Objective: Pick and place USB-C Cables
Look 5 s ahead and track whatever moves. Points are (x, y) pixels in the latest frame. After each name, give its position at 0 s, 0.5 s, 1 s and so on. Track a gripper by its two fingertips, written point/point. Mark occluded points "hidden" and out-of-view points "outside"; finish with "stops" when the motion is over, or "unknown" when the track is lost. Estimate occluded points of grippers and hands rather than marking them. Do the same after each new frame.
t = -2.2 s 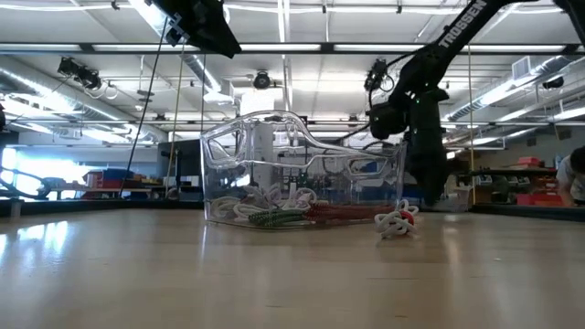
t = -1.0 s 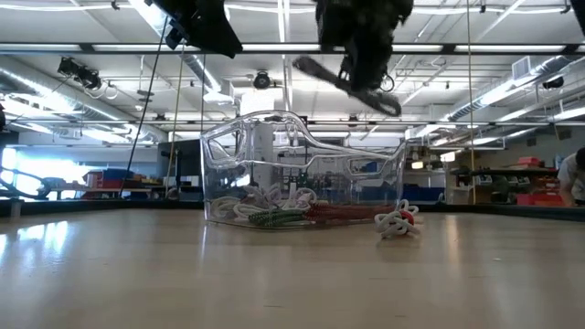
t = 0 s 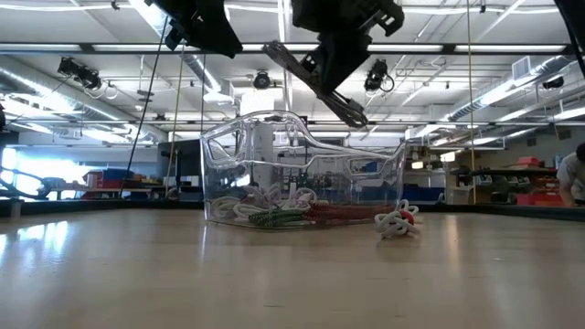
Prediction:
clear plastic bin: (303, 174) (306, 174) (316, 174) (323, 175) (323, 175) (323, 175) (327, 175) (339, 176) (350, 176) (359, 177) (359, 177)
black-and-white braided cable: (316, 86) (340, 130) (350, 173) (345, 198) (349, 201) (349, 201) (353, 201) (362, 200) (370, 200) (378, 200) (378, 200)
white cable with red strap: (398, 220) (398, 220) (397, 221) (397, 221) (397, 221) (397, 221) (399, 221) (406, 221) (400, 205) (326, 88) (384, 57)
red braided cable: (348, 213) (350, 213) (356, 213) (359, 214) (359, 214) (359, 214) (364, 214) (375, 214) (385, 214) (393, 213) (393, 213)
green braided cable: (279, 218) (280, 218) (283, 218) (286, 218) (286, 218) (286, 218) (292, 218) (305, 217) (313, 216) stops
robot's left gripper: (235, 55)/(241, 50) (235, 55)/(241, 49) (235, 55)/(241, 49) (235, 55)/(241, 49) (234, 55)/(241, 50) (234, 66)/(239, 62) (232, 71)/(236, 68) stops
robot's right gripper: (325, 90)/(324, 91) (347, 136)/(346, 137) (379, 173)/(378, 174) (354, 145)/(341, 150) (411, 44)/(412, 63) (429, 57)/(447, 70) (406, 160)/(441, 176) (392, 201)/(423, 214) (405, 216)/(428, 225) (312, 88)/(313, 89) (361, 54)/(362, 54)

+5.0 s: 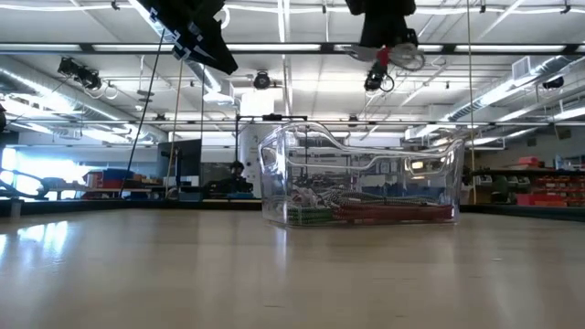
clear plastic bin: (359, 177) (359, 177) (359, 177) (359, 177) (359, 177) (359, 177) (359, 177) (360, 177) (362, 178) (324, 182) (302, 181)
black-and-white braided cable: (378, 200) (378, 200) (378, 200) (378, 200) (378, 200) (378, 200) (378, 200) (378, 200) (379, 200) (330, 200) (306, 200)
white cable with red strap: (384, 57) (382, 117) (368, 157) (359, 172) (356, 187) (350, 185) (348, 184) (349, 184) (351, 185) (323, 188) (305, 188)
red braided cable: (393, 213) (393, 213) (393, 213) (393, 213) (393, 213) (393, 213) (393, 213) (393, 213) (395, 213) (334, 211) (307, 213)
green braided cable: (313, 216) (313, 216) (313, 216) (313, 216) (313, 216) (313, 216) (313, 216) (313, 216) (314, 216) (262, 211) (227, 212)
robot's left gripper: (232, 72)/(236, 69) (231, 72)/(236, 69) (231, 73)/(236, 69) (230, 74)/(235, 70) (229, 74)/(234, 71) (229, 74)/(234, 71) (226, 77)/(231, 74) (221, 83)/(226, 80) (221, 82)/(226, 80) (240, 55)/(245, 51) (230, 14)/(235, 8)
robot's right gripper: (361, 54)/(362, 54) (357, 114)/(357, 114) (344, 151)/(344, 152) (314, 148)/(313, 149) (333, 178)/(332, 178) (335, 152)/(325, 154) (321, 116)/(316, 120) (344, 147)/(339, 150) (352, 175)/(347, 176) (341, 175)/(341, 175) (326, 184)/(326, 184)

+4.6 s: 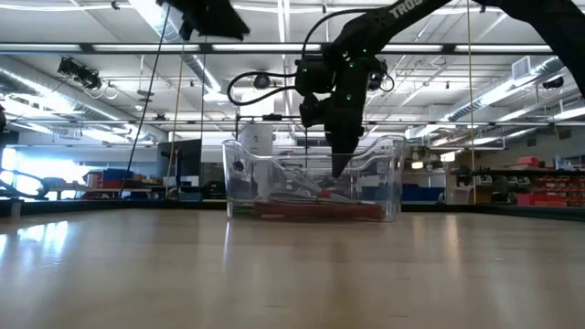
clear plastic bin: (314, 183) (299, 181) (317, 179) (313, 179) stops
black-and-white braided cable: (318, 200) (303, 200) (320, 200) (316, 200) stops
white cable with red strap: (316, 188) (303, 187) (316, 186) (313, 187) stops
red braided cable: (319, 211) (304, 213) (327, 215) (323, 214) stops
green braided cable: (249, 210) (221, 212) (236, 214) (236, 214) (238, 213) (235, 213) stops
robot's left gripper: (243, 40)/(249, 35) (227, 16)/(232, 10) (223, 27)/(227, 22) (223, 27)/(227, 21) (223, 27)/(227, 22) (223, 27)/(227, 22) (223, 27)/(227, 22) outside outside (120, 5)/(120, 5) (128, 23)/(126, 18)
robot's right gripper: (336, 176)/(336, 176) (324, 182)/(324, 182) (330, 180)/(330, 180) (312, 164)/(312, 165) (314, 158)/(314, 160) (307, 158)/(307, 159) (325, 178)/(325, 178) (323, 90)/(323, 90) outside outside (441, 41)/(441, 42)

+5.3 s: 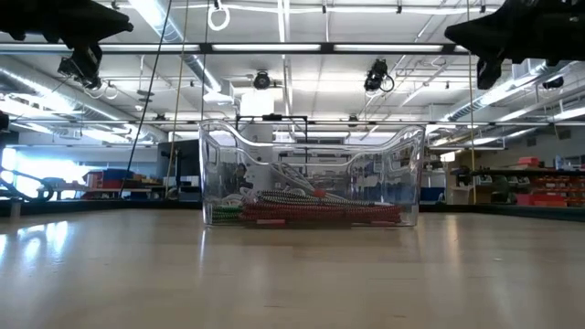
robot's left gripper: (130, 25)/(128, 21) (130, 24)/(128, 20) (130, 24)/(128, 20) (130, 24)/(128, 20) (130, 24)/(128, 20) (130, 24)/(128, 20) (118, 76)/(116, 73) (121, 67)/(119, 64) (139, 72)/(137, 69) (147, 79)/(145, 76) (148, 75)/(146, 71)
robot's right gripper: (444, 35)/(444, 36) (451, 43)/(450, 44) (457, 41)/(456, 41) (460, 56)/(459, 57) stops

